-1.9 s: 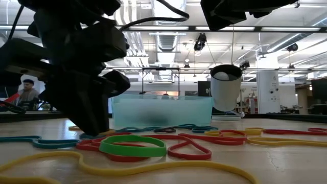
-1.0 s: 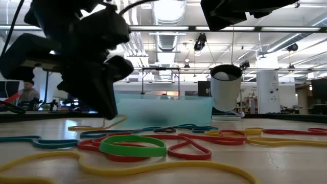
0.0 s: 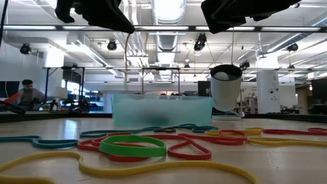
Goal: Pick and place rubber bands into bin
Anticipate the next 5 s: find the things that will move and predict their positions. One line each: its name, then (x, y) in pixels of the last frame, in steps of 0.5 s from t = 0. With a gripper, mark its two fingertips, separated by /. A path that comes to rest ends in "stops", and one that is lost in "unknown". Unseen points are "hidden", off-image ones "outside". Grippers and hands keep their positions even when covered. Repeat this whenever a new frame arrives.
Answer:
yellow rubber band: (135, 56) (138, 71) (145, 94) hidden hidden hidden hidden hidden hidden hidden hidden
red rubber band: (216, 137) (216, 137) (216, 137) (216, 137) (216, 137) (216, 137) (216, 137) (216, 137) (217, 136) (217, 135) (210, 107)
yellow rubber band: (235, 132) (235, 132) (235, 132) (235, 132) (235, 132) (235, 132) (235, 132) (235, 132) (235, 131) (235, 130) (231, 106)
robot's left gripper: (134, 30)/(134, 30) (141, 46)/(141, 46) (144, 71)/(144, 72) (134, 57)/(131, 57) (88, 18)/(80, 17) (82, 13)/(73, 11) stops
robot's right gripper: (228, 14)/(218, 18) (228, 15)/(218, 19) (228, 15)/(218, 20) (232, 40)/(223, 44) (245, 96)/(239, 97) (232, 126)/(225, 125) (226, 124)/(220, 123) (224, 123)/(218, 122) (221, 143)/(215, 141) (220, 133)/(220, 133) (212, 76)/(212, 76)

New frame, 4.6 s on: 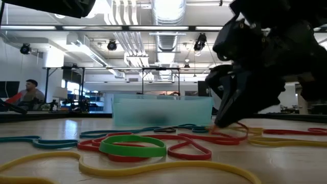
red rubber band: (218, 134) (208, 100) (218, 125) (196, 100) (178, 76) (170, 73) (174, 91) hidden hidden hidden hidden
yellow rubber band: (235, 130) (230, 100) (232, 131) stops
robot's left gripper: (82, 14)/(73, 12) (82, 14)/(73, 12) (82, 15)/(73, 13) (80, 20)/(71, 18) (81, 19)/(72, 17) (80, 21)/(71, 20) (81, 21)/(72, 19) (81, 21)/(72, 19) (81, 21)/(72, 19) (80, 24)/(71, 22) (80, 23)/(71, 22)
robot's right gripper: (219, 127)/(219, 127) (212, 66)/(211, 66) (230, 113)/(230, 113) (204, 68)/(204, 68) (164, 18)/(164, 18) (163, 43)/(163, 43) (170, 70)/(170, 70) (175, 67)/(173, 69) (211, 76)/(206, 78) (236, 119)/(230, 118) (241, 135)/(235, 134)

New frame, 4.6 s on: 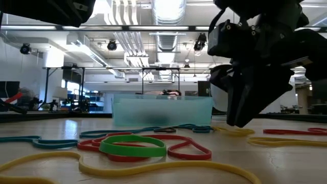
yellow rubber band: (232, 131) (234, 131) (236, 131) (238, 131) (240, 130) (231, 103) (217, 73) hidden hidden hidden hidden
robot's left gripper: (80, 23)/(71, 22) (80, 23)/(71, 22) (80, 23)/(71, 21) (80, 23)/(71, 22) (80, 24)/(71, 22) (80, 24)/(71, 23) (81, 23)/(72, 22) (81, 23)/(72, 22) (81, 23)/(72, 22) (81, 23)/(72, 22) (77, 43)/(68, 41)
robot's right gripper: (238, 125)/(232, 125) (242, 140)/(236, 139) (243, 140)/(236, 140) (240, 146)/(233, 145) (241, 144)/(241, 144) (236, 91)/(236, 91) (206, 41)/(206, 41) (175, 39)/(175, 39) (174, 52)/(174, 52) (172, 53)/(174, 53) (186, 45)/(181, 46)

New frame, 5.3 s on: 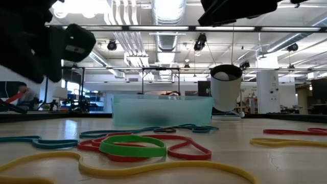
teal rubber band: (37, 142) (37, 142) (37, 142) (37, 142) (37, 142) (34, 130) (94, 79) (129, 62) (139, 82) (142, 93) (145, 95)
robot's left gripper: (58, 80)/(46, 79) (53, 127)/(38, 130) (50, 142)/(35, 144) (44, 151)/(31, 153) (34, 153)/(33, 153) (41, 126)/(41, 126) (100, 66)/(100, 66) (133, 40)/(133, 40) (139, 71)/(139, 71) (143, 88)/(143, 88) (144, 89)/(144, 89)
robot's right gripper: (209, 23)/(200, 26) (215, 14)/(206, 18) (214, 14)/(207, 17) (214, 14)/(207, 18) (214, 15)/(208, 19) (215, 16)/(208, 19) (215, 17)/(209, 20) (216, 19)/(210, 22) (218, 23)/(213, 26) stops

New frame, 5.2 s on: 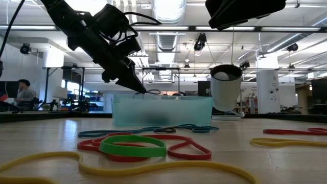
red rubber band: (298, 131) (298, 131) (298, 131) (298, 131) (298, 131) (298, 131) (298, 130) (296, 127) (265, 112) (198, 75) (173, 60)
robot's left gripper: (144, 90)/(144, 90) (145, 89)/(145, 90) (133, 68)/(130, 67) (98, 47)/(88, 42) (97, 42)/(87, 37) stops
robot's right gripper: (218, 24)/(213, 26) (218, 24)/(213, 26) (259, 74)/(252, 76) (262, 103)/(257, 103) (269, 119)/(262, 117) (276, 132)/(270, 130) (277, 135)/(275, 134) (267, 126)/(267, 126) (237, 90)/(237, 90) (195, 35)/(195, 35) (170, 31)/(170, 31)

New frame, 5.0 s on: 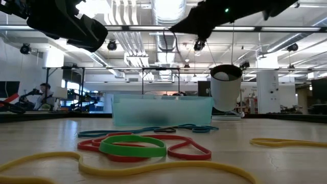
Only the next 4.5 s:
robot's left gripper: (96, 44)/(86, 39) (96, 45)/(86, 40) (96, 45)/(86, 40) (99, 62)/(90, 60) (110, 82)/(102, 80) (108, 82)/(100, 79) (95, 96)/(86, 95) (94, 97)/(84, 96) (91, 100)/(81, 100) (89, 99)/(79, 100)
robot's right gripper: (170, 29)/(170, 29) (175, 60)/(175, 60) (175, 62)/(175, 62) (174, 59)/(173, 62) (228, 46)/(216, 52) outside outside (224, 9)/(219, 11) (202, 12)/(198, 14) (199, 11)/(196, 13)

